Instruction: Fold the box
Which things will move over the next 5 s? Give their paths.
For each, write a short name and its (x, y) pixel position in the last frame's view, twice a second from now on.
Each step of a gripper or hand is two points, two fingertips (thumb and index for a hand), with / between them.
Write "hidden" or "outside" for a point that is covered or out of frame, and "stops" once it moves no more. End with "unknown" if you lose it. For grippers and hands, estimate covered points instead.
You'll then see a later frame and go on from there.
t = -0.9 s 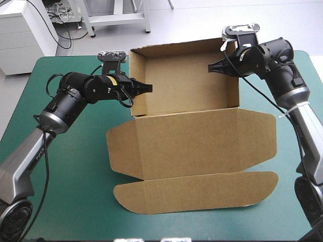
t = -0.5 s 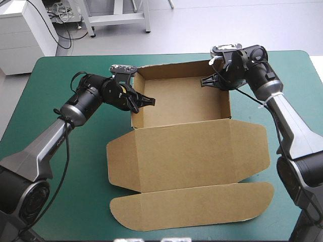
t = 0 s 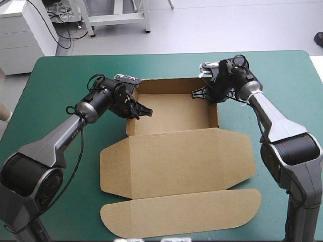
open brown cardboard box: (178, 164) (177, 163) (177, 164) (178, 164) (178, 164) (178, 164) (179, 165) (191, 163) (222, 146) (258, 135) (272, 131)
left gripper: (134, 120)/(131, 118) (136, 120)/(132, 119) (122, 131)/(118, 123) (107, 141)/(103, 127) (97, 157)/(92, 137) (94, 181)/(90, 160) (92, 201)/(88, 180) stops
right gripper: (210, 104)/(213, 103) (208, 106)/(212, 105) (208, 101)/(215, 98) (207, 95)/(218, 91) (206, 94)/(219, 89) (205, 102)/(217, 98) (204, 108)/(215, 105) (215, 101)/(218, 100) (251, 88)/(254, 87) (300, 89)/(303, 88) (310, 89)/(322, 88)

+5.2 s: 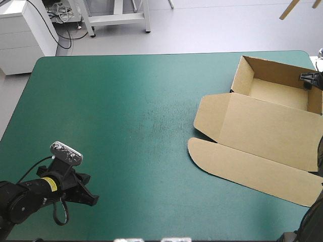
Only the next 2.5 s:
left gripper: (93, 200)/(88, 178) (93, 200)/(88, 178) (91, 208)/(87, 183) (89, 216)/(86, 188) (86, 224)/(84, 192) (82, 234)/(81, 201)
right gripper: (306, 89)/(322, 88) (308, 76)/(322, 75) (294, 106)/(305, 101) (280, 138)/(286, 127) (266, 169)/(267, 153) (259, 211)/(264, 187)
hand on the left: outside outside outside outside (81, 20)/(88, 25) (20, 48)/(29, 52)

